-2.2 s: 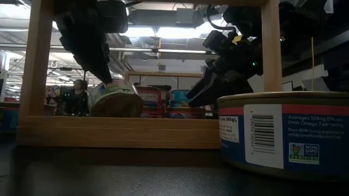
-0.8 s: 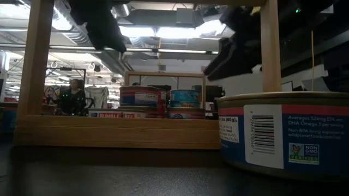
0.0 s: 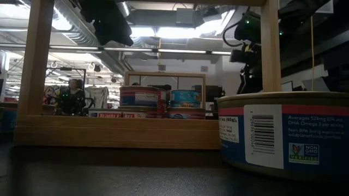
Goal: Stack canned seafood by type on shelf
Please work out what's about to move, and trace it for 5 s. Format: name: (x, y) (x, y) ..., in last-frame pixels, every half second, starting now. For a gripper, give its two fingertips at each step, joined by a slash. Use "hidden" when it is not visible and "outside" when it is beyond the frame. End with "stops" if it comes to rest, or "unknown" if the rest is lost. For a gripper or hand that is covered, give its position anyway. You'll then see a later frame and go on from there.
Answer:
blue and pink tuna can: hidden hidden hidden hidden hidden hidden hidden (222, 98) (212, 99) (201, 99) (195, 109)
right gripper: (244, 101)/(237, 95) (263, 109)/(254, 106) (266, 113)/(258, 109) (265, 113)/(258, 109) (263, 111)/(257, 108) (256, 105)/(252, 102) (241, 94)/(240, 92) (226, 84)/(228, 81) (214, 81)/(215, 78) (203, 77)/(201, 75) (198, 82)/(195, 78)

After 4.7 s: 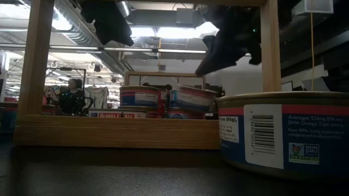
blue and pink tuna can: (196, 100) (192, 113) (184, 115) stops
blue and pink tuna can: (27, 118) (27, 118) (27, 118) (27, 118) (27, 118) (31, 118) (40, 118) (46, 118) (50, 116) (52, 113) (61, 106)
left gripper: (130, 46)/(134, 44) (130, 46)/(134, 44) (130, 46)/(133, 44) (111, 51)/(116, 50) (29, 74)/(42, 76) (2, 97)/(15, 97) (9, 113)/(28, 110) (21, 109)/(34, 108) (29, 105)/(39, 104) (34, 101)/(42, 101) (51, 95)/(56, 94)
right gripper: (198, 76)/(195, 73) (198, 82)/(194, 78) (196, 75)/(190, 70) (202, 80)/(193, 74) (205, 82)/(195, 76) stops

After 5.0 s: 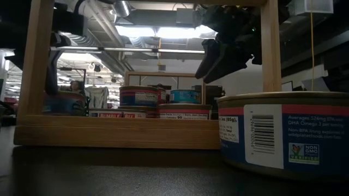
blue and pink tuna can: (61, 106) (73, 90) (104, 77) (125, 70) (132, 74) (140, 77) stops
left gripper: (51, 95)/(56, 94) (67, 77)/(71, 75) (97, 63)/(102, 62) (119, 58)/(123, 55) (126, 63)/(130, 60) (134, 68)/(137, 65) (139, 56)/(144, 53) (141, 47)/(146, 45) outside outside outside
right gripper: (206, 83)/(196, 78) (206, 83)/(196, 78) (206, 83)/(196, 78) (206, 83)/(196, 78) (206, 83)/(196, 78) (206, 83)/(196, 78) (229, 81)/(218, 79) (258, 84)/(247, 83) (268, 85)/(257, 85) (262, 84)/(250, 84) (260, 84)/(248, 84)

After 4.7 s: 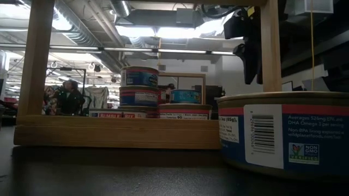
green tuna can: hidden hidden hidden (3, 127) (5, 127) (9, 126) (7, 117) (1, 101) (8, 77) (35, 60) (85, 65)
left gripper: outside outside outside outside outside outside outside outside outside (32, 16)/(46, 14) (66, 30)/(77, 28)

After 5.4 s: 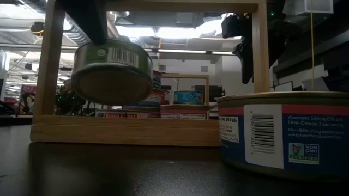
green tuna can: (112, 72) (108, 79) (110, 81) (114, 98) (122, 103) (130, 104) stops
left gripper: (98, 45)/(106, 42) (95, 53)/(103, 50) (98, 54)/(105, 51) (104, 57)/(111, 54) (112, 33)/(120, 30) (120, 9)/(128, 7) outside outside (120, 65)/(131, 62) (118, 80)/(131, 77) (117, 86)/(130, 84)
right gripper: (257, 83)/(245, 83) (253, 82)/(243, 83) (253, 82)/(243, 83) (253, 82)/(243, 83) (253, 82)/(243, 83) (253, 81)/(243, 81) (255, 75)/(244, 75) (258, 74)/(247, 73) (262, 74)/(251, 74) stops

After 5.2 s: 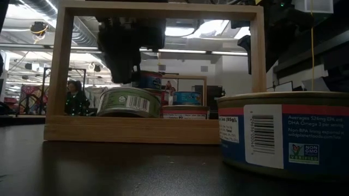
green tuna can: (130, 104) (130, 104) (130, 104) (130, 104) (130, 104) (130, 104) (112, 104) (112, 104) (112, 104) (115, 104) (120, 103)
left gripper: (117, 84)/(130, 82) (121, 63)/(128, 60) (119, 74)/(124, 71) (113, 89)/(119, 85) (106, 93)/(112, 89) (102, 97)/(110, 95) (111, 100)/(118, 97) (121, 96)/(129, 93) (103, 99)/(112, 96) (100, 101)/(108, 99) (101, 103)/(111, 101)

